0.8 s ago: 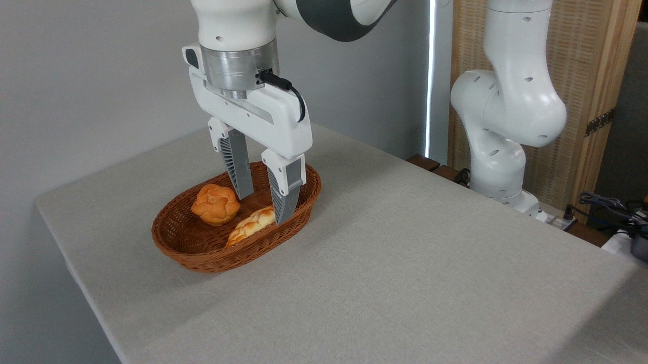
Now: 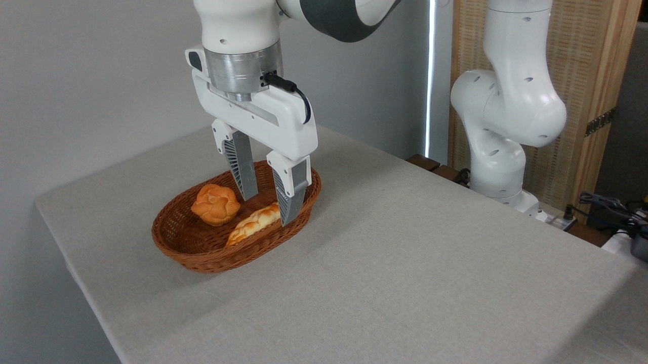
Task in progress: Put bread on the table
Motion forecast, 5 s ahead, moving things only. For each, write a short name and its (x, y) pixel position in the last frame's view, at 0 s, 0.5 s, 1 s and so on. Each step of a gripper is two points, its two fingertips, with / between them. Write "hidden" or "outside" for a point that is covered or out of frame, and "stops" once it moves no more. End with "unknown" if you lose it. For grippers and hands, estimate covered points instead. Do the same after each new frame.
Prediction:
white two-finger gripper: (249, 199)/(286, 225) (249, 199)/(286, 225) (246, 198)/(285, 222) (233, 190)/(275, 206) (209, 181)/(254, 188) (193, 187)/(239, 188) (193, 194)/(235, 194) (192, 201)/(233, 200) (191, 201)/(231, 202) (191, 200)/(229, 201) (196, 187)/(230, 191)

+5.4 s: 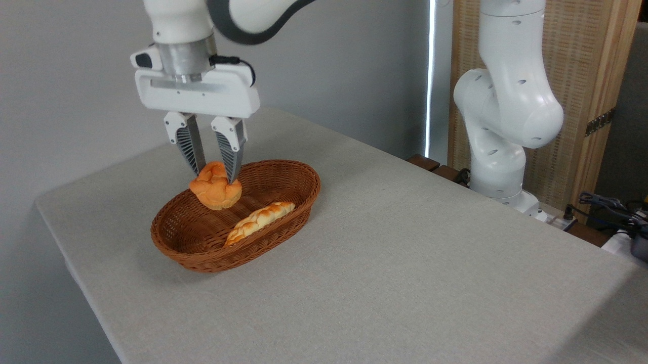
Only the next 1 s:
round orange bread roll: (216, 186) (249, 221) (283, 256)
white two-finger gripper: (200, 177)/(231, 183) (235, 210)/(265, 221) (269, 243)/(298, 260)

